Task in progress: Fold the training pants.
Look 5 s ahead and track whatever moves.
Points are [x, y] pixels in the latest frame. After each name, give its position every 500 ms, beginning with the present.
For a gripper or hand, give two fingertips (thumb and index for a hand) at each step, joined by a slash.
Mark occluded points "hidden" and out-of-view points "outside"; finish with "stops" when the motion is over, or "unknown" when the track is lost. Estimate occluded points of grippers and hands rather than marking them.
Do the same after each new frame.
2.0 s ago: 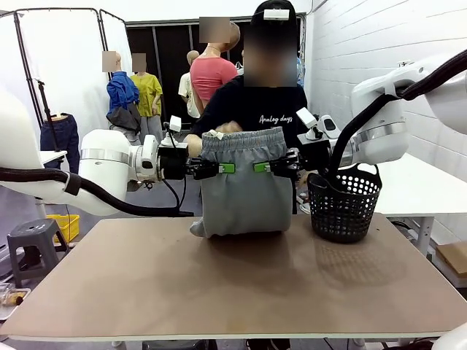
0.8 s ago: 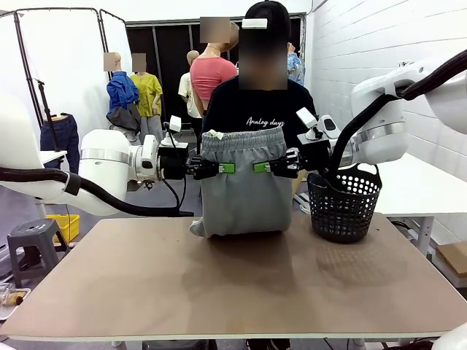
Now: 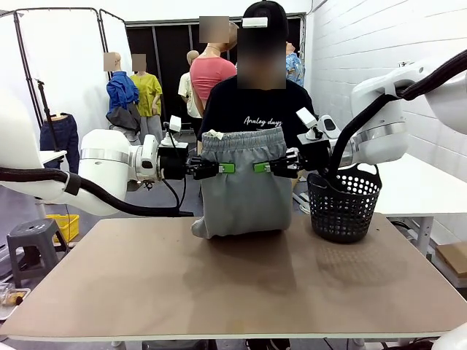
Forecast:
grey training pants: [244, 184] [244, 184] [244, 180] [245, 187] [247, 189] [248, 190] [248, 188] [247, 194] stops
hand on the right: outside [285, 198]/[282, 206] [285, 195]/[281, 203] outside outside [279, 135]/[279, 141] [278, 122]/[282, 130] outside outside outside outside

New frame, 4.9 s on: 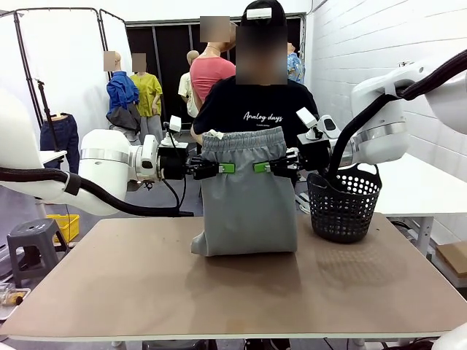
hand on the left: outside [223, 139]/[228, 136] [223, 133]/[228, 133] [219, 126]/[223, 130] [218, 127]/[219, 135] [221, 131]/[217, 138] [235, 133]/[238, 129] [247, 136]/[252, 129] [251, 138]/[252, 140] [255, 140]/[252, 151] [255, 139]/[252, 151]
hand on the right: outside [279, 143]/[277, 149] [281, 132]/[279, 140] [280, 122]/[279, 130] [269, 116]/[275, 115] [258, 126]/[259, 134] [253, 133]/[251, 152] outside outside outside outside

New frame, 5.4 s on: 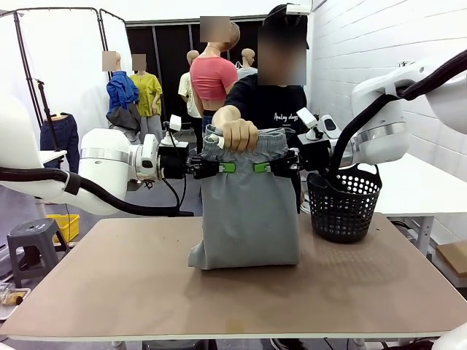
robot's left gripper: [235, 168]/[235, 167] [235, 168]/[235, 167] [235, 169]/[235, 166] [233, 172]/[234, 164] [229, 175]/[230, 163] [225, 177]/[225, 165] [218, 174]/[216, 161] [208, 172]/[202, 159] [206, 174]/[198, 160] [213, 176]/[206, 162] [218, 180]/[215, 166]
robot's right gripper: [253, 168]/[254, 169] [253, 168]/[254, 169] [254, 166]/[256, 170] [258, 160]/[263, 173] [259, 159]/[266, 174] [261, 159]/[267, 173] [273, 158]/[276, 171] [275, 156]/[276, 169] [277, 157]/[277, 170] [279, 161]/[281, 174] [279, 170]/[285, 182]

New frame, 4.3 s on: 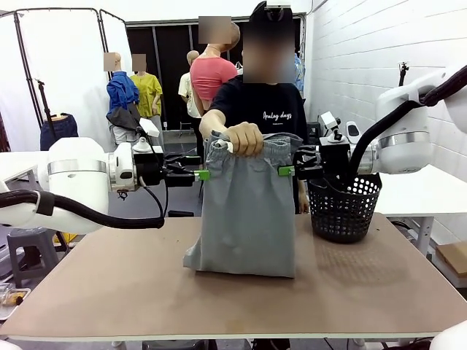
hand on the left: [260, 141]/[257, 155] [260, 143]/[257, 155] [261, 144]/[258, 156] [261, 145]/[258, 157] [261, 145]/[258, 158] [263, 145]/[260, 159] [261, 146]/[258, 160] [260, 144]/[258, 157] [259, 142]/[258, 155] [268, 136]/[263, 144] [272, 133]/[273, 134]
robot's left gripper: [210, 175]/[202, 161] [217, 180]/[212, 165] [220, 180]/[218, 166] [228, 183]/[227, 169] [234, 186]/[232, 173] [243, 181]/[239, 169] [241, 177]/[238, 171] [240, 172]/[240, 170] stops
robot's right gripper: [277, 158]/[278, 171] [280, 168]/[285, 180] [276, 171]/[282, 182] [267, 176]/[274, 188] [259, 175]/[265, 185] [257, 175]/[264, 184] [257, 174]/[260, 178] [257, 171]/[258, 172] stops

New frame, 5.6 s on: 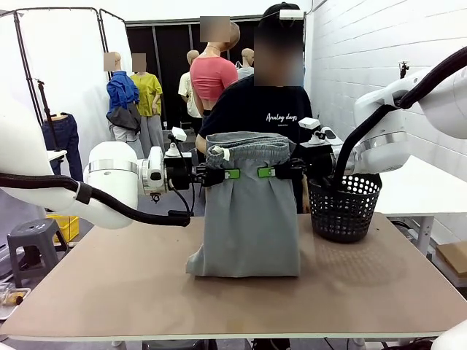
grey training pants: [249, 206] [249, 206] [249, 206] [249, 206] [249, 206] [249, 206] [249, 206] [249, 205] [249, 202] [249, 181] [249, 161]
black plastic basket: [344, 204] [344, 204] [344, 204] [344, 204] [344, 204] [344, 204] [345, 190] [345, 177] [347, 161] [369, 160] [378, 161]
hand on the left: outside outside outside outside outside [304, 181]/[310, 187] outside outside outside [378, 144]/[392, 152] [377, 146]/[392, 153]
hand on the right: [304, 209]/[307, 215] [306, 209]/[309, 215] [304, 209]/[307, 215] [305, 209]/[308, 215] outside outside outside outside outside [357, 136]/[366, 141] [357, 138]/[366, 142]
robot's left gripper: [240, 173]/[239, 172] [240, 173]/[239, 172] [240, 173]/[239, 172] [240, 173]/[239, 172] [240, 173]/[239, 172] [240, 173]/[239, 172] [240, 173]/[239, 172] [239, 174]/[239, 173] [238, 167]/[238, 166] [240, 136]/[240, 136] [240, 109]/[239, 109]
robot's right gripper: [257, 173]/[258, 174] [257, 173]/[258, 174] [257, 173]/[258, 174] [257, 173]/[258, 174] [257, 173]/[258, 174] [257, 173]/[258, 174] [257, 173]/[258, 174] [257, 173]/[258, 174] [256, 165]/[257, 166] [255, 133]/[255, 134] [252, 105]/[252, 106]

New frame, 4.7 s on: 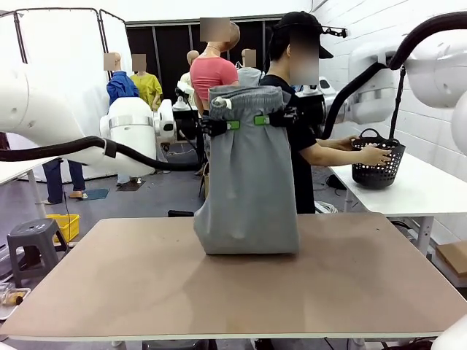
grey training pants: [249, 172] [250, 153] [250, 154] [242, 151] [238, 159] [240, 169] [239, 181] [238, 188] [238, 199] [238, 213] [238, 226]
hand on the left: [378, 144]/[392, 152] [377, 147]/[392, 154] [356, 172]/[361, 179] [337, 198]/[335, 205] [331, 207]/[328, 214] [330, 208]/[327, 215] [315, 215]/[311, 223] [305, 222]/[301, 230] [309, 223]/[306, 232] [314, 224]/[310, 233] outside
hand on the right: [357, 136]/[366, 141] [357, 139]/[366, 143] outside [326, 112]/[331, 120] outside outside outside outside outside outside outside
robot's left gripper: [240, 123]/[239, 122] [242, 106]/[242, 105] [243, 107]/[242, 106] [236, 107]/[235, 106] [230, 111]/[229, 111] [231, 125]/[230, 125] [230, 142]/[229, 141] [227, 157]/[227, 157] [227, 160]/[227, 159] [223, 195]/[223, 195] [225, 220]/[225, 222]
robot's right gripper: [254, 119]/[254, 120] [252, 102]/[252, 103] [252, 104]/[252, 105] [252, 107]/[252, 108] [248, 111]/[248, 112] [248, 126]/[248, 126] [249, 143]/[249, 143] [247, 158]/[247, 158] [247, 160]/[247, 160] [247, 193]/[247, 193] [249, 216]/[249, 215]

